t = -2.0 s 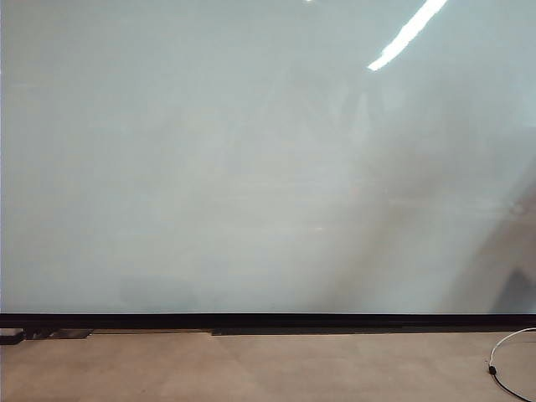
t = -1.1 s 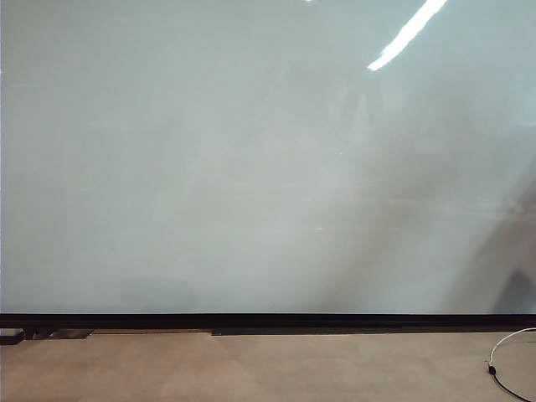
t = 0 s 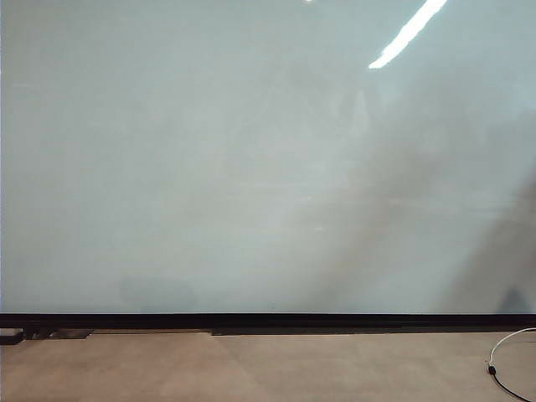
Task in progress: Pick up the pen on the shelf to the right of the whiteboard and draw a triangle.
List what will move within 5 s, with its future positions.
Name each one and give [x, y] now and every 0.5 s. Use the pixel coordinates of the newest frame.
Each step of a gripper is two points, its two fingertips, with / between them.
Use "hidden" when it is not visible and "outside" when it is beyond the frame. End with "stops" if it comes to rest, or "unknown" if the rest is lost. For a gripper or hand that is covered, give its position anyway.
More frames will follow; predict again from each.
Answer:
white marker pen: hidden hidden [502, 8] [393, 35] [354, 52] [325, 73] [332, 82] [331, 95] [326, 109] [322, 119] [300, 132]
robot's right gripper: outside outside outside [398, 24]/[403, 24] [349, 31]/[353, 32] [336, 67]/[340, 67] [342, 72]/[346, 72] [341, 90]/[345, 90] [337, 109]/[341, 109] [333, 119]/[337, 120] [310, 136]/[314, 136]

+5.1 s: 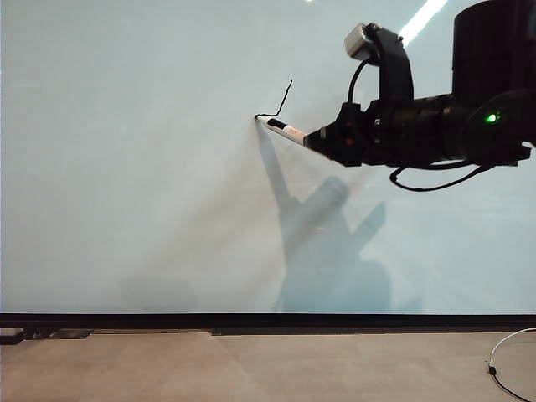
white marker pen: [294, 135] [280, 151] [276, 161] [275, 173] [262, 184] [249, 196] [248, 202] [267, 200] [303, 198] [350, 200] [383, 194]
robot's right gripper: [306, 142]/[310, 142] [291, 164]/[295, 164] [286, 175]/[290, 176] [284, 187]/[288, 187] [281, 196]/[285, 196] [257, 208]/[261, 209] [258, 214]/[263, 214] [279, 205]/[283, 205] [305, 208]/[310, 208] [352, 210]/[357, 210] [405, 215]/[410, 215]

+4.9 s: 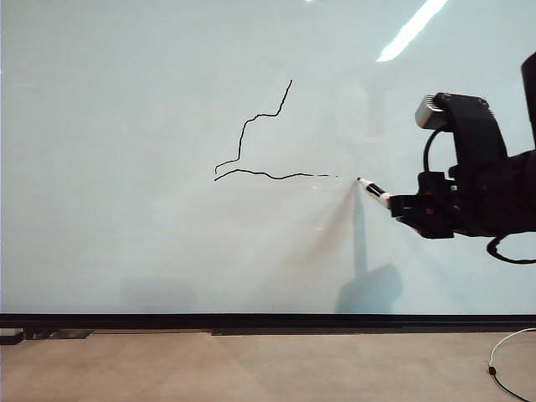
white marker pen: [389, 202] [363, 164] [341, 132] [327, 114] [327, 114] [344, 131] [368, 156] [387, 172] [403, 190] [411, 199] [405, 187]
robot's right gripper: [395, 214]/[400, 214] [414, 213]/[419, 213] [339, 114]/[344, 115] [325, 116]/[330, 117] [332, 122]/[336, 123] [350, 142]/[355, 143] [373, 166]/[378, 167] [391, 182]/[397, 182] [408, 199]/[413, 199] [416, 208]/[422, 209] [414, 205]/[419, 205]

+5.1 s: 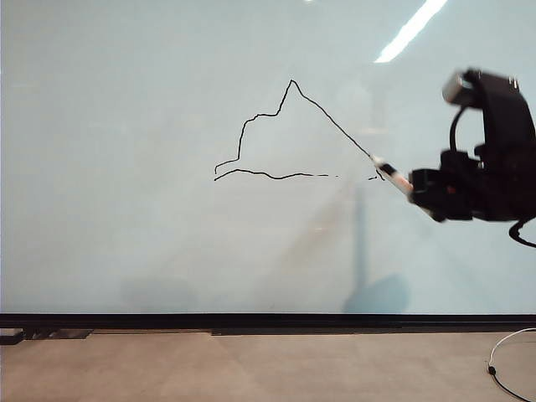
white marker pen: [405, 186] [444, 116] [508, 100] [531, 70] hidden [534, 114] [534, 103] hidden hidden hidden hidden
robot's right gripper: [410, 198]/[415, 198] [453, 131]/[459, 131] [529, 117]/outside outside outside outside outside outside outside outside outside

